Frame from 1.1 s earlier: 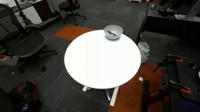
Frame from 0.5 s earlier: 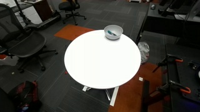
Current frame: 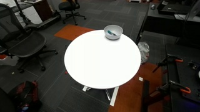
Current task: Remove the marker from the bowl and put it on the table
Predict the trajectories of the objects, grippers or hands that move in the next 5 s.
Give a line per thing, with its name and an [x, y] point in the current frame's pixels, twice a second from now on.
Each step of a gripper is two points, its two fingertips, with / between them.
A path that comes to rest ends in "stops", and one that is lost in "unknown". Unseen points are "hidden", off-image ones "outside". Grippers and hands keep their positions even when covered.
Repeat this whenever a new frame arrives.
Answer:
gripper: outside/[159, 8] outside/[146, 3] [134, 4]/[129, 10] [124, 11]/[118, 16] [120, 15]/[114, 20] [118, 19]/[112, 24] [117, 23]/[111, 28] [116, 27]/[110, 31] [115, 28]/[109, 33] [114, 30]/[109, 34] [112, 32]/[110, 34]

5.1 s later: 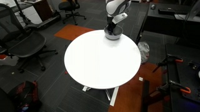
teal and black marker: [112, 34] [112, 32] [111, 30] [109, 27] [106, 31] [101, 39] [95, 48] [89, 53] [87, 56] [86, 57] [87, 58]
gripper: [112, 32]/[111, 33] [111, 31]/[110, 32] [109, 23]/[108, 24] [108, 22]/[106, 23] [103, 28]/[101, 30] [97, 39]/[96, 40] [91, 48]/[91, 50] [85, 53]/[85, 55] [83, 54]/[83, 56] [80, 53]/[82, 59] [79, 54]/[81, 63]

